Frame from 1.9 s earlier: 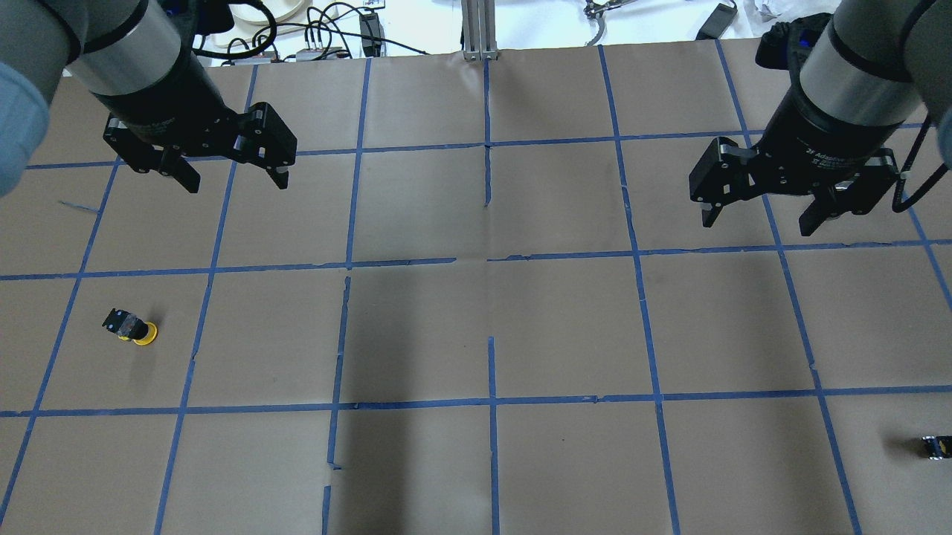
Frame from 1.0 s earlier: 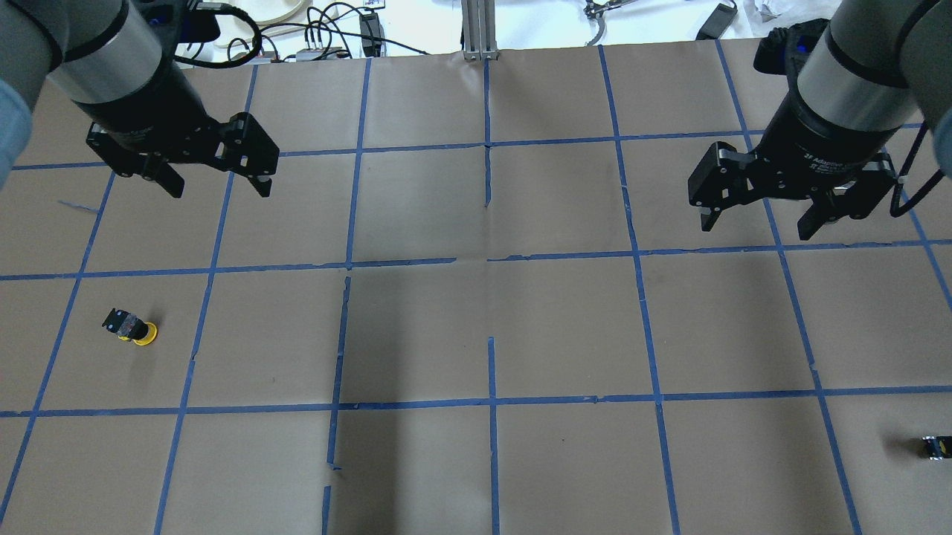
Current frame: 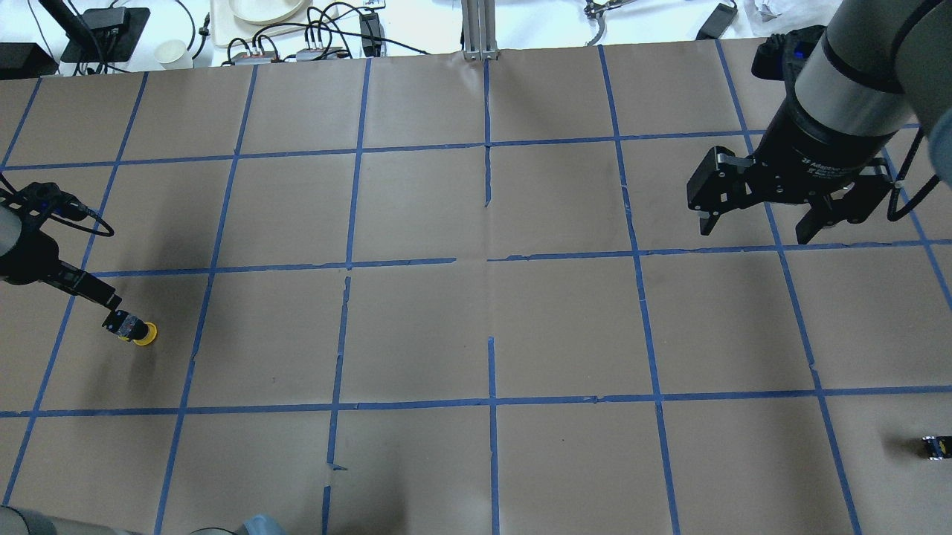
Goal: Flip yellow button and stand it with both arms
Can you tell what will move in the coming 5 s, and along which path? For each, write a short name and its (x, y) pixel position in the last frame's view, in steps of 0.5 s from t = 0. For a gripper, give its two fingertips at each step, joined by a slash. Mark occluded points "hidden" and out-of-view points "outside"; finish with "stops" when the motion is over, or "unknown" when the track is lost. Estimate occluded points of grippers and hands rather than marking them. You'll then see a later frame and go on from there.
yellow push button: (129, 327) (129, 327) (129, 327) (155, 300) (181, 272) (315, 203) (413, 139) (476, 87) (528, 86) (548, 81) (551, 79)
robot's left gripper: (70, 286)/(114, 302) (91, 304)/(131, 322) (103, 313)/(138, 328) (118, 310)/(133, 316) (164, 263)/(178, 269) (297, 192)/(311, 189) (411, 130)/(420, 112) (465, 93)/(467, 65) (520, 104)/(522, 73) (532, 96)/(534, 64) (536, 94)/(537, 63)
robot's right gripper: (707, 228)/(795, 237) (707, 228)/(795, 237) (707, 229)/(796, 238) (707, 229)/(796, 238) (704, 225)/(793, 234) (660, 194)/(740, 234) (609, 140)/(666, 221) (601, 75)/(631, 173) (601, 15)/(613, 119) (591, 28)/(602, 130) (588, 44)/(600, 149)

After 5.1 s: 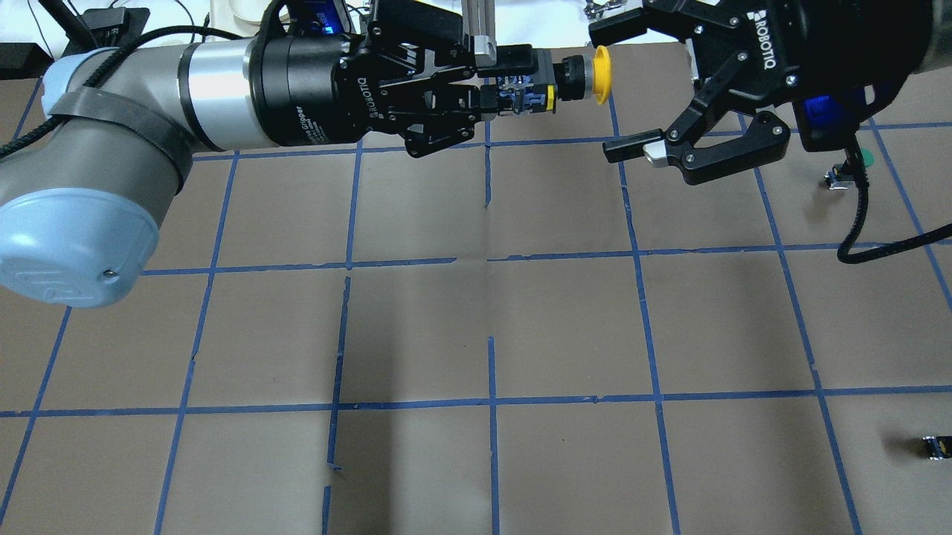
yellow push button: (552, 79) (552, 81) (552, 83) (565, 84) (578, 85) (641, 132) (723, 199) (797, 243) (842, 267) (878, 286) (890, 282)
robot's left gripper: (536, 94)/(538, 62) (536, 95)/(538, 64) (536, 95)/(538, 64) (536, 99)/(538, 65) (518, 122)/(520, 30) (489, 152)/(515, 85) (410, 200)/(461, 167) (294, 193)/(361, 182) (231, 148)/(309, 141) (232, 153)/(310, 145) (233, 144)/(311, 137)
robot's right gripper: (587, 44)/(599, 151) (580, 49)/(591, 148) (573, 72)/(578, 125) (575, 72)/(580, 121) (587, 72)/(592, 120) (662, 72)/(667, 118) (724, 167)/(747, 204) (802, 218)/(838, 236) (838, 253)/(872, 260) (876, 272)/(908, 273) (889, 266)/(920, 263)

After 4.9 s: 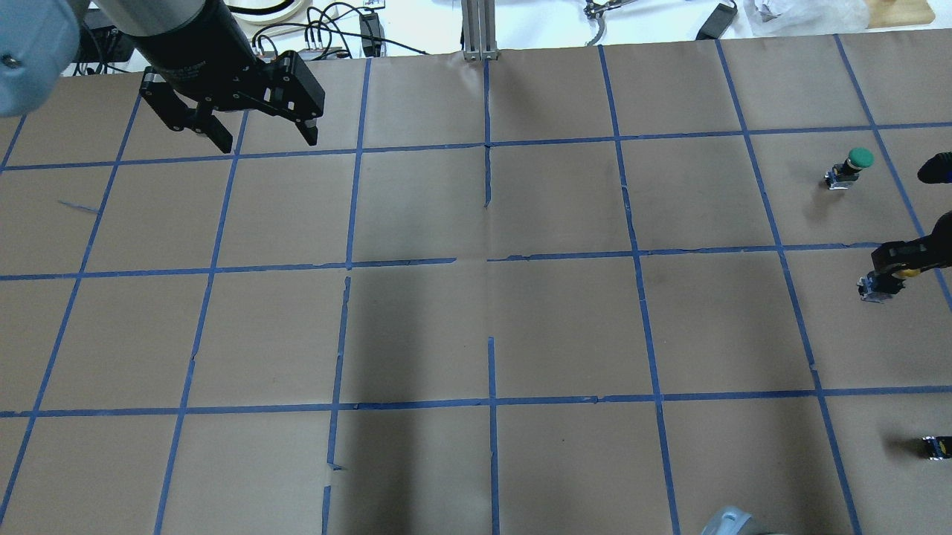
robot's left gripper: (233, 147)/(311, 139) (232, 143)/(310, 135) (233, 144)/(311, 137) (233, 143)/(310, 135) (228, 138)/(306, 131) (227, 137)/(305, 129) (225, 136)/(303, 128) (215, 135)/(293, 126) stops
robot's right gripper: (885, 268)/(916, 266) (900, 273)/(929, 269) (899, 275)/(928, 271) (897, 277)/(926, 271) (892, 280)/(920, 274) (888, 281)/(929, 274) (889, 281)/outside (915, 258)/outside (872, 190)/outside (737, 178)/(826, 185) (691, 219)/(779, 225)

